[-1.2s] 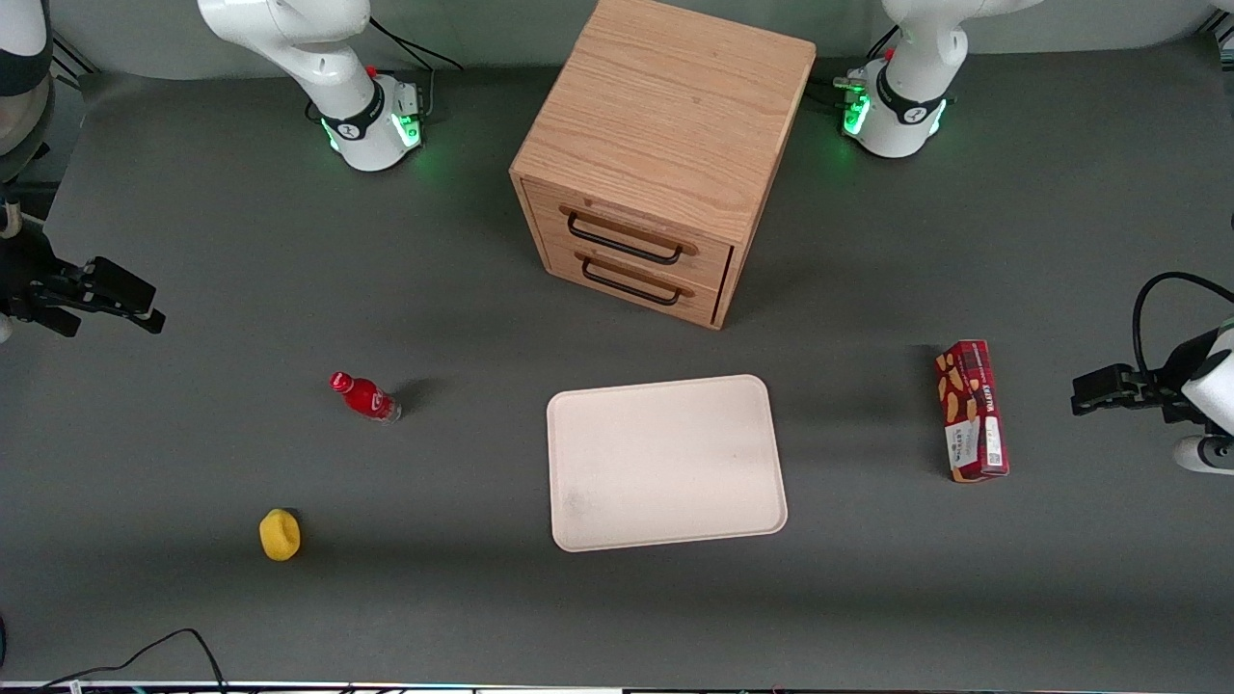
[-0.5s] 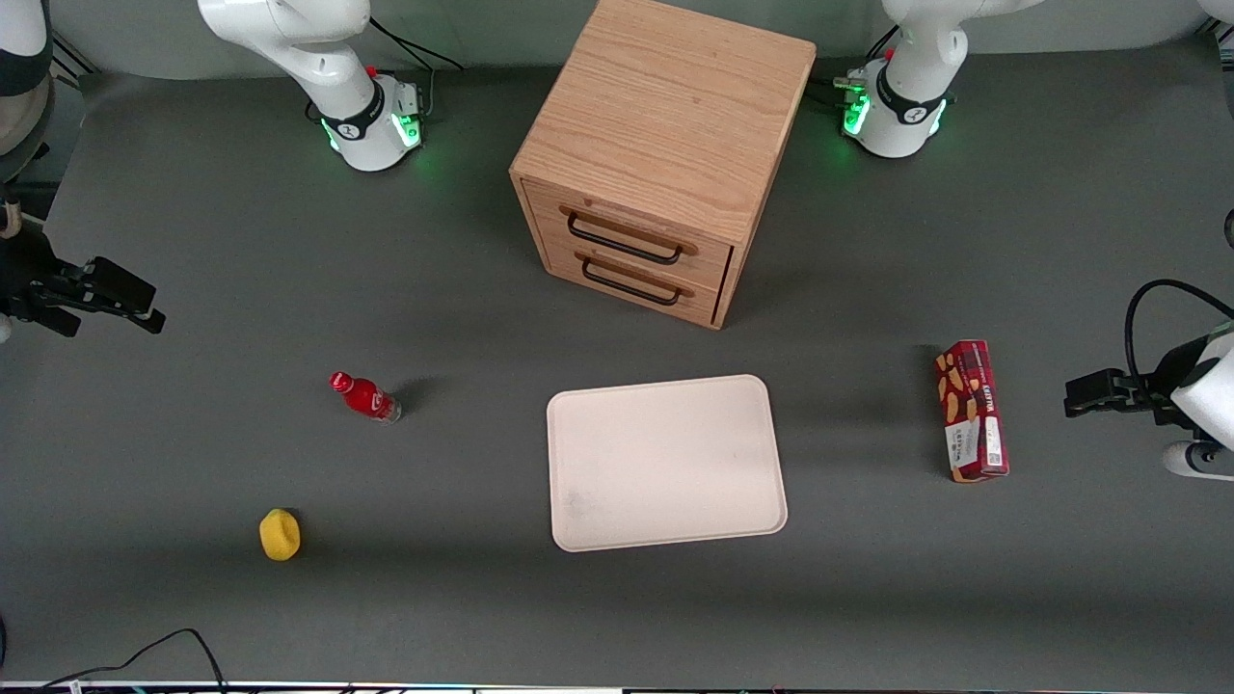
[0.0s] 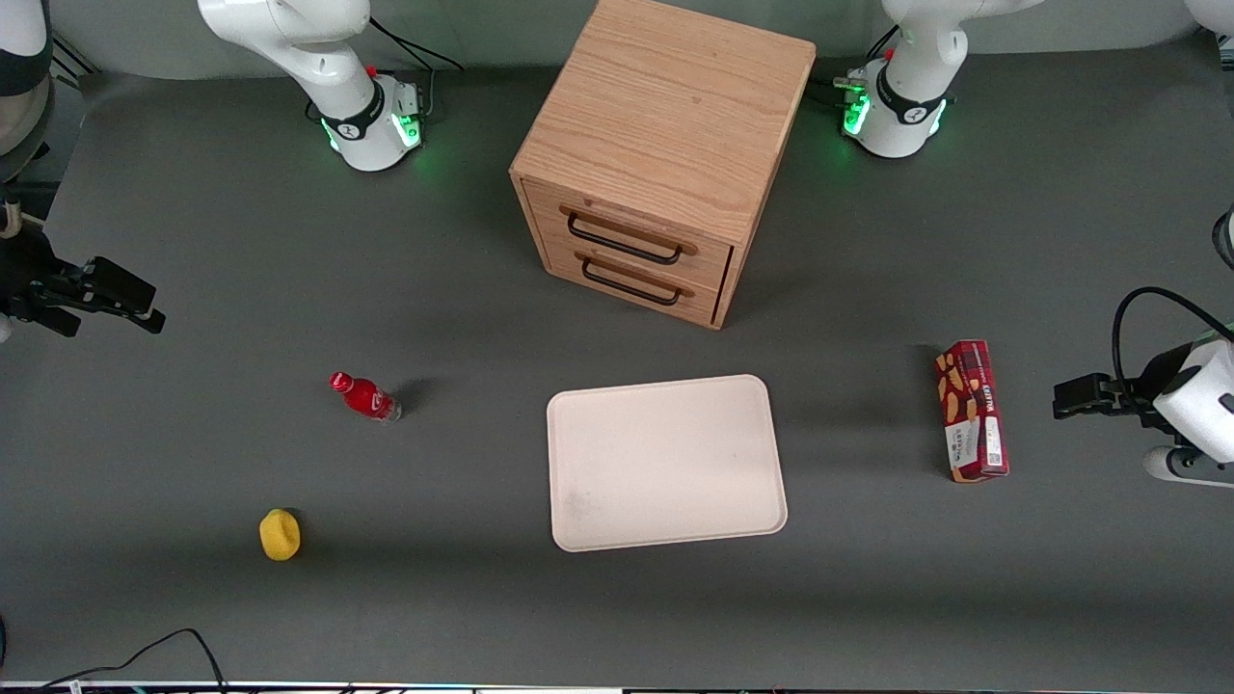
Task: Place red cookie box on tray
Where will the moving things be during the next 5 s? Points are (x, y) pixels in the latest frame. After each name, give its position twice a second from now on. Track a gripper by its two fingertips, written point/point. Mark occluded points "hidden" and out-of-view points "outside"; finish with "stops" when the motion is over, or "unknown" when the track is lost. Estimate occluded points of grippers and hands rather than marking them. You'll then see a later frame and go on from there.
red cookie box: (970, 411) (970, 411) (970, 411) (970, 411) (970, 411) (964, 412) (950, 415) (935, 418) (817, 420) (756, 432) (750, 438)
gripper: (1060, 411)/(1142, 419) (1057, 411)/(1136, 418) (1051, 409)/(1129, 416) (1046, 407)/(1123, 415) (1008, 415)/(1075, 420) (967, 402)/(1024, 405) (975, 411)/(995, 412) (944, 421)/(948, 421) (804, 421)/(808, 420) (751, 439)/(755, 438) (742, 447)/(768, 442)

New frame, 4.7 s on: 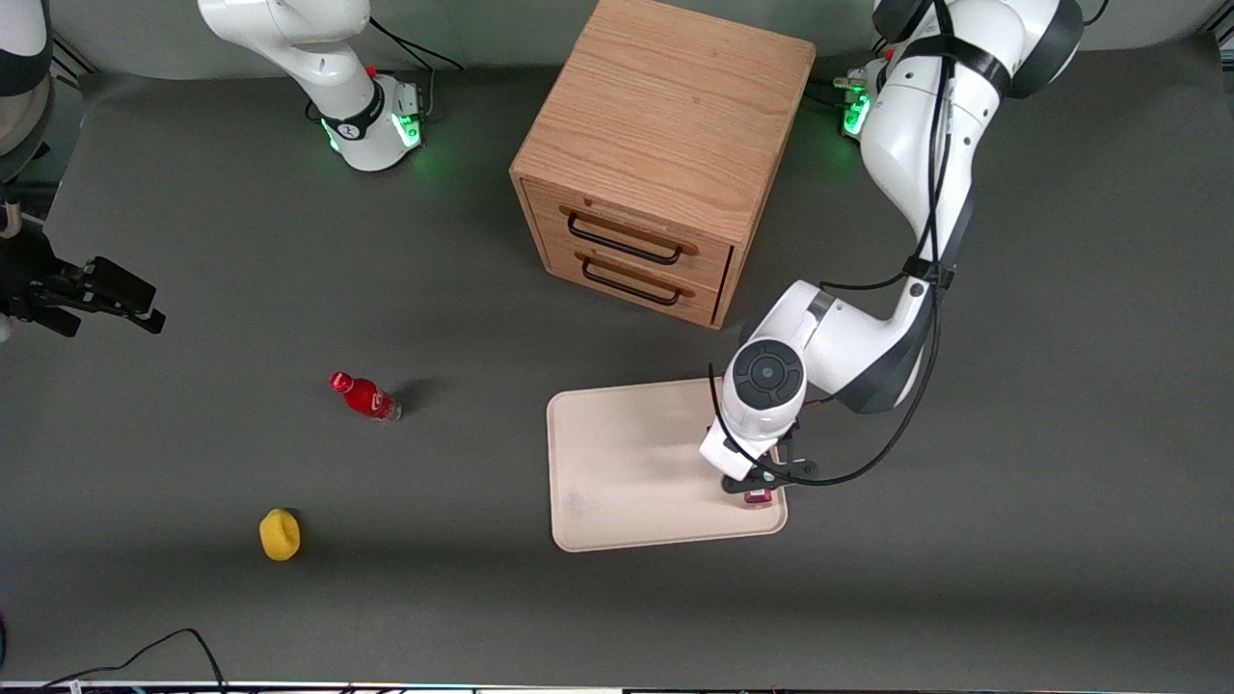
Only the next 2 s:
gripper: (749, 440)/(753, 440) (756, 460)/(801, 450) (957, 456)/(1035, 458) (1079, 408)/(1160, 412) (1057, 362)/(1135, 367)

